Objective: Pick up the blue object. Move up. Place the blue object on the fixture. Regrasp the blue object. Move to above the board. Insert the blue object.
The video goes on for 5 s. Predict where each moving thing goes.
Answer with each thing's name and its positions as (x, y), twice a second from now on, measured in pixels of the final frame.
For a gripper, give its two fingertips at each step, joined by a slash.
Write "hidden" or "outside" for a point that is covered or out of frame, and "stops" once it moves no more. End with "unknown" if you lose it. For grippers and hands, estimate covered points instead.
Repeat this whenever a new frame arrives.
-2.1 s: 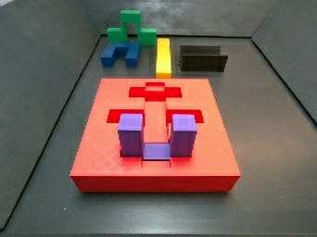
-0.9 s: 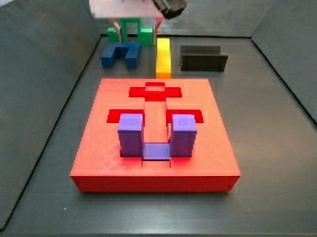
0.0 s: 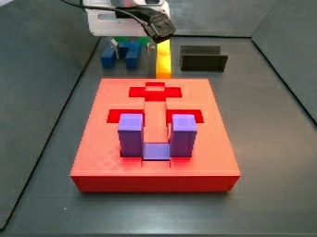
blue U-shaped block: (121, 54) (121, 54) (121, 54) (121, 54) (119, 54) (118, 52) (118, 43) (127, 29) (141, 16) (154, 13) (166, 15)
gripper: (148, 58)/(120, 58) (147, 59)/(119, 58) (139, 59)/(127, 59) (139, 59)/(126, 59) (137, 59)/(124, 59) (136, 62)/(123, 62) (134, 43)/(121, 43) (147, 36)/(133, 36) (166, 13)/(150, 12) (178, 9)/(161, 9) (192, 7)/(175, 8)

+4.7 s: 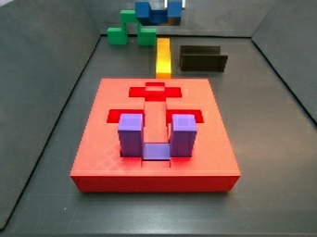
blue U-shaped block: (158, 14) (171, 16) (183, 18) (192, 21) (202, 23) (202, 31) (203, 38) (205, 45) (207, 47) stops
gripper: (183, 8)/(167, 8) (195, 6)/(179, 7) (208, 6)/(191, 8) (217, 8)/(200, 10) (225, 12)/(209, 14) (225, 26)/(209, 27) (226, 32)/(210, 33) (229, 38)/(214, 39) (231, 41)/(216, 42) (239, 41)/(207, 42) (240, 40)/(208, 41)

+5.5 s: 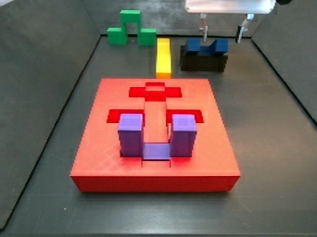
gripper: (237, 41)/(206, 41) (243, 42)/(210, 41) (243, 42)/(210, 41) (242, 40)/(209, 38) (240, 40)/(207, 39) (242, 40)/(210, 40) (238, 45)/(206, 46) (227, 46)/(213, 47) (225, 44)/(211, 45) (226, 43)/(212, 44) (227, 32)/(213, 33)

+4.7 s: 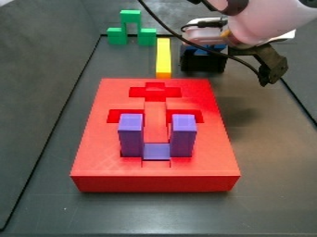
blue U-shaped block: (203, 46) hidden hidden hidden hidden (134, 0) (118, 6) (126, 27) (144, 48) (150, 57) (156, 67)
gripper: (224, 44)/(210, 44) (234, 6)/(218, 7) outside outside outside outside outside (165, 3)/(138, 3) (187, 36)/(163, 36) (191, 53)/(169, 53) (189, 56)/(168, 56)

